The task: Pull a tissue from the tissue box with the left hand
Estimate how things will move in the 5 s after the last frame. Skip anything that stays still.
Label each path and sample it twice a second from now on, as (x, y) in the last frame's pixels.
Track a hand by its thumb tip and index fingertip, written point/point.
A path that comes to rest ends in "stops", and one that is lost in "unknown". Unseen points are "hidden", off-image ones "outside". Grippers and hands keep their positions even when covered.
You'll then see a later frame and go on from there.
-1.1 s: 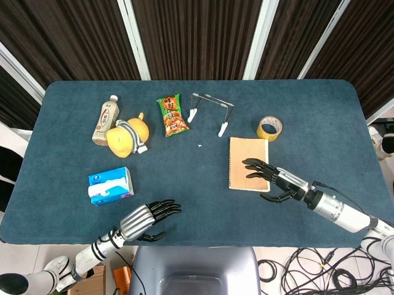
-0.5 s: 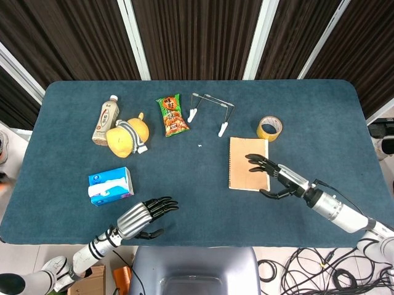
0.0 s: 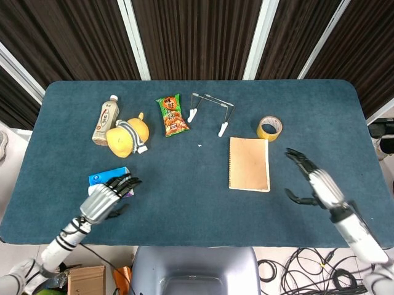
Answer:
white tissue sheet: (107, 186) (107, 186) (107, 186) (107, 186) (108, 186) (109, 186) (109, 186) (105, 185) (90, 185) (72, 190) (68, 191)
left robot hand: (129, 205)/(141, 182) (92, 195)/(100, 173) (84, 191)/(87, 170) (90, 194)/(93, 174) (99, 195)/(102, 177) (104, 193)/(106, 181) (104, 192)/(106, 183) (96, 189)/(97, 180) (76, 189)/(77, 179) (58, 196)/(60, 185) (58, 197)/(60, 185)
right robot hand: (286, 189)/(286, 154) (330, 208)/(339, 173) (330, 213)/(339, 178) (330, 213)/(339, 179) (330, 214)/(338, 179) (330, 214)/(338, 180) (329, 215)/(337, 180) (328, 215)/(335, 181) (328, 216)/(334, 181) (326, 216)/(331, 182) (324, 216)/(329, 182)

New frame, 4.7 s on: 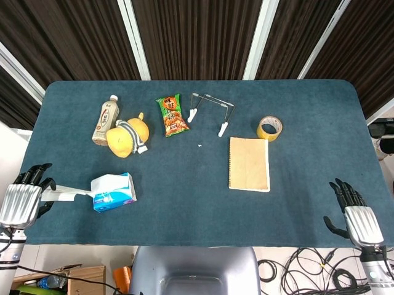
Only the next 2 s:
white tissue sheet: (65, 193) (71, 190) (67, 209) (68, 216) (68, 216)
left robot hand: (53, 200)/(55, 188) (61, 195)/(64, 183) (63, 202)/(60, 167) (67, 207)/(62, 171) (67, 210)/(65, 174)

